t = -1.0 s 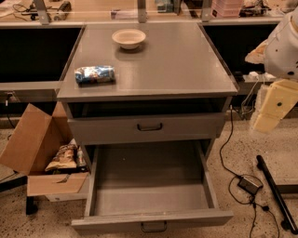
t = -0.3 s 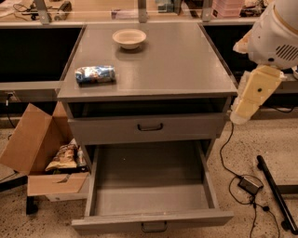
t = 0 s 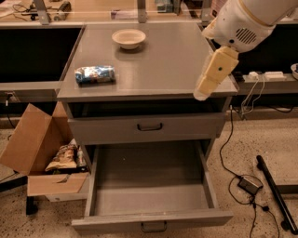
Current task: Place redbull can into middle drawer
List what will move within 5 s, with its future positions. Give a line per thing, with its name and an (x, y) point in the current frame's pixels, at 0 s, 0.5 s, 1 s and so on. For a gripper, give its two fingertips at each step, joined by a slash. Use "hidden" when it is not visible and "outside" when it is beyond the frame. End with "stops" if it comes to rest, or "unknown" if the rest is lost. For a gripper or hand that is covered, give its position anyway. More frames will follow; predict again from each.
blue and silver Red Bull can: (95, 75) (95, 75) (95, 75) (95, 75) (95, 75) (95, 75) (95, 75) (95, 74) (93, 71) (99, 65) (102, 71)
robot gripper with yellow fingers: (199, 97)/(203, 33) (161, 94)/(161, 39) (146, 91)/(146, 43) (143, 88)/(144, 46) (137, 86)/(139, 50) (129, 85)/(134, 49) (116, 86)/(123, 51) (105, 84)/(111, 55) (96, 76)/(101, 62) (102, 71)/(107, 56) (107, 77)/(110, 59)

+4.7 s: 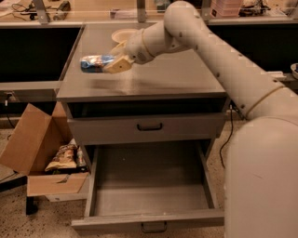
blue and silver Red Bull can: (101, 64) (102, 75) (104, 82) (102, 91) (100, 109) (101, 132) (105, 152) (107, 166) (108, 172) (111, 182) (114, 189)
robot gripper with yellow fingers: (104, 70)/(109, 54) (109, 81)/(111, 62) (111, 87)/(112, 68) (109, 96)/(109, 76) (108, 114)/(107, 93) (109, 137)/(108, 116) (112, 157)/(112, 139) (114, 170)/(114, 154) (114, 177)/(115, 160) (115, 187)/(118, 171) (117, 194)/(121, 181)

